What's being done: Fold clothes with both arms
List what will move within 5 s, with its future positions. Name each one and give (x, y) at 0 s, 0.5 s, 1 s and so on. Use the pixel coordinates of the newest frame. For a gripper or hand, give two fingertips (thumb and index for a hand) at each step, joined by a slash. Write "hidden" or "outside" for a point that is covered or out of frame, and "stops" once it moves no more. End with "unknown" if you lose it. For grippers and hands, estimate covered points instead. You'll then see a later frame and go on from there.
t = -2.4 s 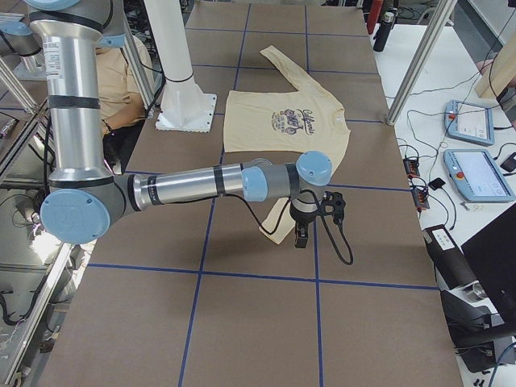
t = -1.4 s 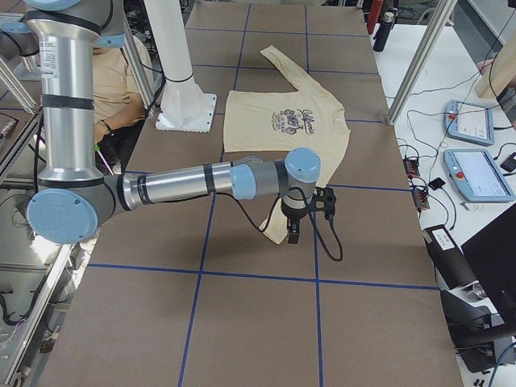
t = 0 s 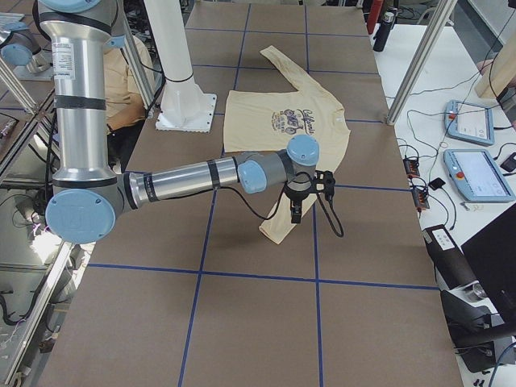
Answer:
robot's right gripper: (294, 197)/(294, 221) (295, 208)/(292, 230) (291, 219)/(286, 240) (284, 224)/(279, 242) (284, 226)/(280, 242) (282, 229)/(278, 245) (280, 233)/(276, 246) (279, 235)/(275, 247) (278, 238)/(275, 247) (280, 236)/(280, 236) (286, 216)/(286, 216)

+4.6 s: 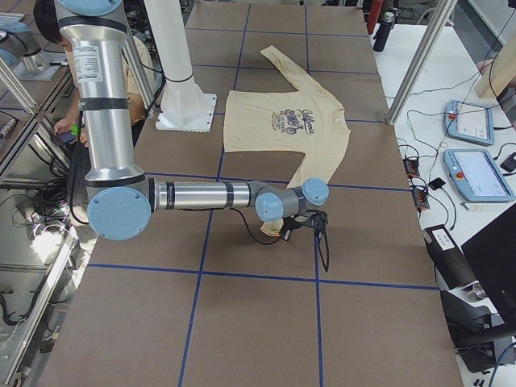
cream long-sleeve printed shirt: (293, 129) (293, 128) (293, 126) (292, 123) (291, 120) stops
robot's left gripper: (305, 1)/(302, 6) (305, 1)/(302, 6) (305, 1)/(302, 6) (305, 1)/(302, 6) (305, 2)/(302, 6) (305, 2)/(301, 7) (304, 3)/(301, 8) (304, 3)/(301, 8) (304, 3)/(301, 8) (303, 10)/(299, 14) (290, 26)/(288, 30)
robot's right gripper: (281, 233)/(281, 233) (289, 210)/(289, 210) (305, 167)/(305, 167) (314, 122)/(314, 122) (321, 90)/(321, 90) (316, 74)/(316, 74) (311, 73)/(311, 73) (306, 73)/(306, 73) (304, 74)/(304, 74) (308, 67)/(306, 76) (309, 82)/(304, 95)

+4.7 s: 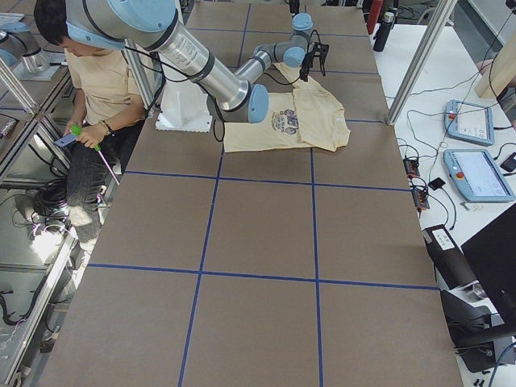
hand on the left: (72, 129)/(66, 134) (68, 124)/(62, 129) (64, 120)/(58, 125) (68, 119)/(63, 125) (72, 118)/(67, 124) (75, 117)/(70, 123) (74, 126)/(69, 133) (69, 149)/(67, 159) (73, 124)/(72, 132) (76, 125)/(75, 133) (79, 127)/(77, 134)
hand on the right: (81, 133)/(77, 140) (79, 132)/(75, 139) (77, 131)/(73, 139) (75, 128)/(73, 137) (72, 126)/(73, 135) (70, 124)/(72, 134) (69, 125)/(70, 136) (69, 128)/(71, 139) (74, 126)/(77, 137) (76, 129)/(79, 139) (78, 132)/(82, 142)
robot's left gripper: (298, 17)/(294, 21) (283, 32)/(281, 35) (273, 39)/(272, 42) (272, 43)/(271, 46) (274, 45)/(273, 48) (273, 47)/(272, 49) (273, 47)/(272, 50) (272, 49)/(272, 49) (275, 49)/(275, 49) (299, 59)/(299, 59) (308, 72)/(308, 72)
robot's right gripper: (310, 69)/(306, 81) (309, 96)/(303, 110) (307, 111)/(301, 126) (307, 115)/(301, 130) (307, 116)/(301, 130) (307, 116)/(301, 130) (307, 116)/(300, 130) (307, 116)/(300, 130) (308, 117)/(302, 131) (311, 128)/(304, 143) (313, 139)/(307, 154)

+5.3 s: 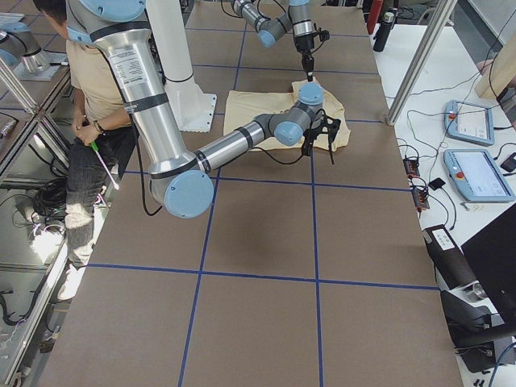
green-handled reacher stick: (99, 156) (97, 154) (95, 152) (93, 150) (96, 148) (99, 146) (100, 144) stops
hand on the left: (81, 128)/(78, 135) (78, 129)/(75, 136) (75, 129)/(72, 137) (74, 130)/(70, 137) (79, 129)/(75, 136) (83, 128)/(79, 135) (84, 125)/(81, 133) (80, 121)/(77, 129) stops
robot's left gripper: (310, 83)/(310, 83) (307, 99)/(307, 99) (305, 108)/(305, 108) (303, 114)/(303, 114) (302, 119)/(303, 119) (301, 114)/(303, 117) (293, 88)/(295, 89) (285, 80)/(287, 81) (282, 76)/(284, 77) (281, 72)/(283, 73) (281, 72)/(283, 72)
robot's right gripper: (314, 140)/(308, 155) (314, 140)/(308, 155) (313, 144)/(307, 159) (312, 145)/(306, 160) (312, 145)/(306, 161) (311, 145)/(305, 160) (292, 136)/(284, 151) (263, 141)/(254, 155) (248, 142)/(237, 154) (235, 142)/(226, 151) (230, 146)/(222, 155)

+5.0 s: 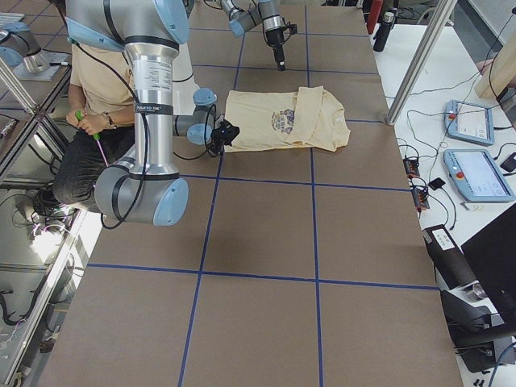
green-handled reacher stick: (98, 142) (99, 143) (101, 143) (100, 145) (96, 147) (92, 150) (89, 150) (86, 149) (85, 150) (86, 152) (87, 155)
hand on the left: (81, 118)/(77, 126) (83, 119)/(79, 127) (84, 120)/(80, 128) (83, 122)/(79, 130) (79, 125)/(75, 133) (74, 127)/(70, 136) (72, 128)/(68, 136) (69, 128)/(65, 136) (70, 129)/(65, 137) (73, 131)/(69, 139) (77, 133)/(72, 142)
hand on the right: (80, 124)/(85, 134) (82, 125)/(88, 135) (84, 127)/(90, 136) (83, 129)/(89, 138) (79, 131)/(84, 141) (75, 134)/(80, 143) (75, 132)/(76, 142) (76, 130)/(72, 141) (76, 131)/(70, 141) (75, 135)/(69, 143) (75, 139)/(69, 145)
robot's left gripper: (281, 72)/(283, 72) (281, 71)/(283, 72) (280, 71)/(282, 72) (280, 71)/(282, 72) (280, 70)/(282, 71) (279, 69)/(281, 69) (261, 67)/(263, 69) (239, 77)/(242, 81) (229, 83)/(232, 88) (226, 88)/(228, 92) (226, 90)/(228, 94)
robot's right gripper: (230, 146)/(222, 155) (231, 146)/(223, 155) (230, 146)/(222, 154) (229, 146)/(222, 154) (226, 149)/(226, 149) (226, 145)/(226, 145) (218, 142)/(218, 142) stops

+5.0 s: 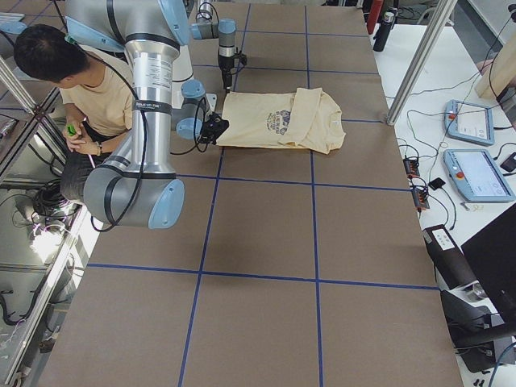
cream long-sleeve printed shirt: (282, 120) (282, 120) (282, 120) (282, 120) (282, 118) (287, 117) (295, 117) (303, 118) (309, 118) stops
green-handled reacher stick: (87, 155) (92, 154) (96, 153) (99, 153) (91, 157) (88, 163) (87, 170) (87, 176) (89, 180) (94, 180) (98, 180)
hand on the left: (77, 133)/(73, 142) (83, 134)/(78, 142) (89, 134)/(84, 141) (92, 136)/(88, 142) (87, 140)/(84, 147) (83, 143)/(82, 150) (82, 145)/(80, 152) (81, 147)/(79, 153) (84, 147)/(81, 154) (90, 147)/(88, 154) (97, 147)/(94, 155)
hand on the right: (75, 139)/(69, 145) (80, 140)/(75, 146) (86, 141)/(81, 147) (92, 143)/(88, 149) (101, 147)/(97, 154) (105, 150)/(102, 158) (105, 151)/(104, 159) stops
robot's left gripper: (226, 90)/(228, 94) (226, 91)/(228, 95) (227, 92)/(228, 95) (231, 92)/(231, 92) (230, 82)/(230, 82) (244, 65)/(244, 65) (280, 66)/(280, 66) (297, 70)/(297, 70) (311, 72)/(311, 72) (319, 78)/(320, 78) (322, 83)/(322, 83)
robot's right gripper: (215, 144)/(215, 144) (215, 144)/(215, 144) (215, 144)/(215, 144) (215, 144)/(215, 144) (216, 139)/(216, 139) (235, 131)/(235, 131) (274, 122)/(274, 122) (308, 122)/(308, 122) (329, 125)/(329, 125) (338, 135)/(338, 135) (338, 140)/(338, 140)

